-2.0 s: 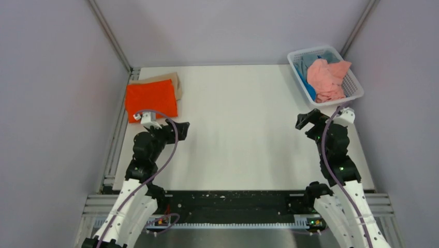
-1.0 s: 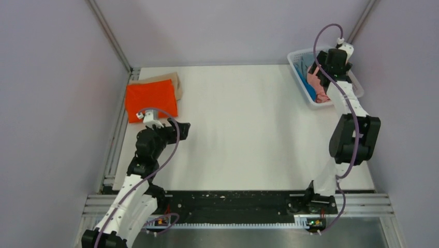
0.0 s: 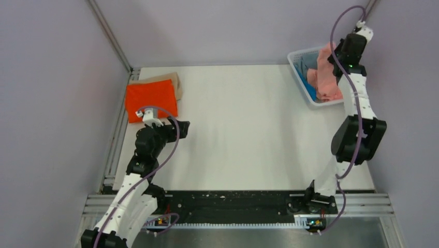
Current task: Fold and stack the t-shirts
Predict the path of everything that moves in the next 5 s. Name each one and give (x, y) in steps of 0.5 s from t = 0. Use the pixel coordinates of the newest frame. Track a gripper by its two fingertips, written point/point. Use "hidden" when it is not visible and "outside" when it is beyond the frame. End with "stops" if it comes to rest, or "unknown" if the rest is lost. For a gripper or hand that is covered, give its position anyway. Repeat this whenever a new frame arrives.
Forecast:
pink t-shirt: (328, 77) (281, 64) (256, 115) (246, 136) (245, 137) (245, 138) (243, 138) (244, 124) (251, 103) (243, 131) (239, 138)
robot's left gripper: (173, 125)/(188, 122) (173, 124)/(188, 121) (175, 131)/(189, 125) (186, 145)/(200, 137) (202, 135)/(211, 131) (206, 135)/(206, 135) (204, 136)/(204, 136) (196, 116)/(196, 116) (178, 88)/(178, 88) (174, 59)/(174, 59) (191, 102)/(208, 99)
robot's right gripper: (333, 54)/(333, 55) (285, 32)/(286, 32) (258, 113)/(265, 113) (273, 115)/(292, 118) (260, 128)/(278, 126) (251, 119)/(269, 119) (254, 112)/(256, 113) (271, 84)/(272, 84) (301, 62)/(301, 62) (293, 62)/(294, 62) (259, 105)/(275, 105)

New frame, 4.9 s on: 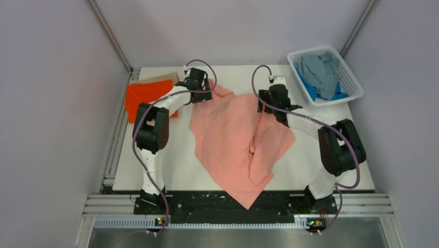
pink t-shirt: (239, 138) (239, 138) (239, 136) (238, 126) (236, 121) (236, 120) (234, 124) (228, 140) stops
robot's left gripper: (191, 101)/(208, 97) (203, 116)/(220, 112) (212, 135)/(228, 130) (199, 122)/(212, 113) (191, 113)/(206, 105) (225, 144)/(242, 144) (220, 159)/(236, 156) (178, 176)/(198, 169) (190, 140)/(208, 134) (195, 135)/(211, 129) (196, 133)/(211, 127)
robot's right gripper: (259, 104)/(274, 104) (259, 112)/(277, 113) (259, 134)/(275, 138) (274, 111)/(289, 119) (284, 107)/(301, 114) (276, 119)/(291, 125) (279, 117)/(294, 125) (284, 117)/(300, 126) (271, 108)/(288, 108) (272, 113)/(283, 103) (276, 110)/(276, 110)

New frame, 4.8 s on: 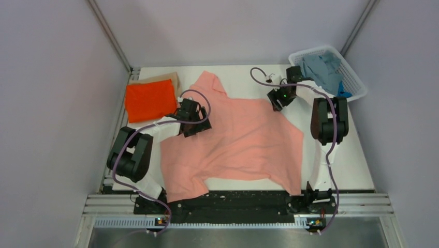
pink t-shirt: (228, 140) (228, 141) (219, 148) (218, 149) (218, 149) (218, 149) (218, 149) (218, 149) (218, 149) (224, 146) (230, 141)
robot's right gripper: (274, 110)/(281, 104) (272, 111)/(273, 111) (242, 152)/(242, 152) (237, 142)/(253, 131) (258, 150)/(276, 149) (255, 152)/(271, 152) (258, 146)/(275, 147) (250, 147)/(262, 146) (256, 145)/(266, 145) (267, 131)/(268, 131) (300, 99)/(302, 99)

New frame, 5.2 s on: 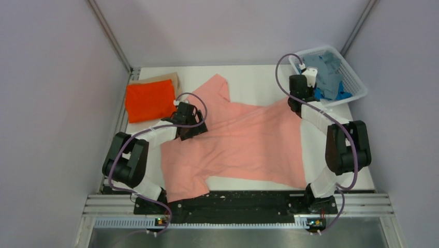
pink t-shirt: (230, 140) (230, 140) (230, 140) (230, 140) (230, 140) (230, 140) (231, 140) (232, 136) (233, 128) stops
robot's left gripper: (192, 136)/(206, 130) (199, 121)/(214, 116) (216, 97)/(229, 92) (219, 91)/(232, 86) (242, 81)/(251, 76) (235, 91)/(247, 88) (215, 97)/(227, 93) (219, 96)/(228, 89) (218, 88)/(224, 77) (205, 78)/(213, 68) (203, 106)/(218, 100)
robot's right gripper: (304, 96)/(311, 97) (284, 101)/(303, 106) (273, 118)/(290, 122) (274, 118)/(290, 122) (274, 118)/(291, 122) (274, 120)/(291, 124) (271, 127)/(287, 132) (273, 126)/(290, 131) (284, 123)/(301, 131) (287, 121)/(304, 129) (290, 114)/(308, 122)

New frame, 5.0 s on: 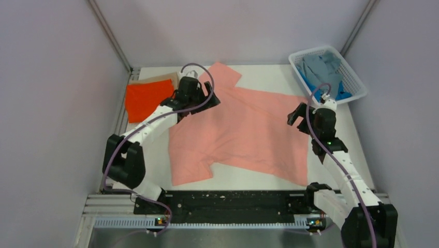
pink t-shirt: (233, 127) (233, 127) (233, 127) (234, 127) (234, 126) (235, 126) (235, 126) (236, 121) (237, 115) (237, 111) (238, 110)
robot's left gripper: (203, 107)/(218, 101) (181, 165)/(197, 157) (177, 179)/(187, 173) (190, 170)/(190, 170) (190, 167)/(190, 167) (190, 166)/(190, 166) (189, 165)/(189, 165) (193, 151)/(193, 151) (197, 119)/(197, 119) (192, 102)/(192, 102) (198, 90)/(198, 90)
robot's right gripper: (290, 115)/(307, 122) (283, 123)/(300, 129) (282, 123)/(300, 130) (273, 130)/(291, 133) (276, 158)/(294, 165) (281, 167)/(296, 178) (287, 167)/(291, 170) (289, 157)/(290, 157) (293, 137)/(294, 137) (299, 138)/(299, 138) (296, 138)/(298, 139)

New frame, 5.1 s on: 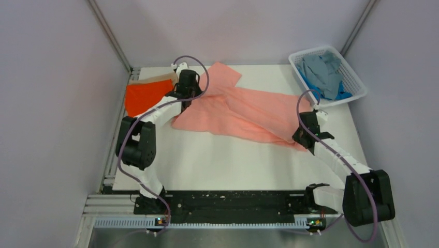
pink t-shirt: (238, 110) (239, 110) (239, 110) (239, 111) (239, 111) (245, 116) (246, 116) (244, 116) (240, 127) (236, 141) (236, 141)
robot's left gripper: (198, 90)/(198, 90) (189, 100)/(203, 93) (192, 130)/(205, 123) (186, 129)/(200, 122) (187, 130)/(201, 123) (178, 140)/(190, 131) (179, 148)/(192, 139) (203, 120)/(214, 112) (195, 142)/(206, 134) (184, 165)/(197, 156) (187, 114)/(204, 105)
robot's right gripper: (297, 136)/(299, 137) (293, 119)/(309, 127) (271, 139)/(287, 145) (287, 106)/(304, 115) (280, 129)/(297, 137) (293, 135)/(307, 147) (295, 130)/(310, 142) (248, 122)/(266, 125) (241, 141)/(259, 139) (254, 146)/(273, 145) (277, 133)/(297, 137)

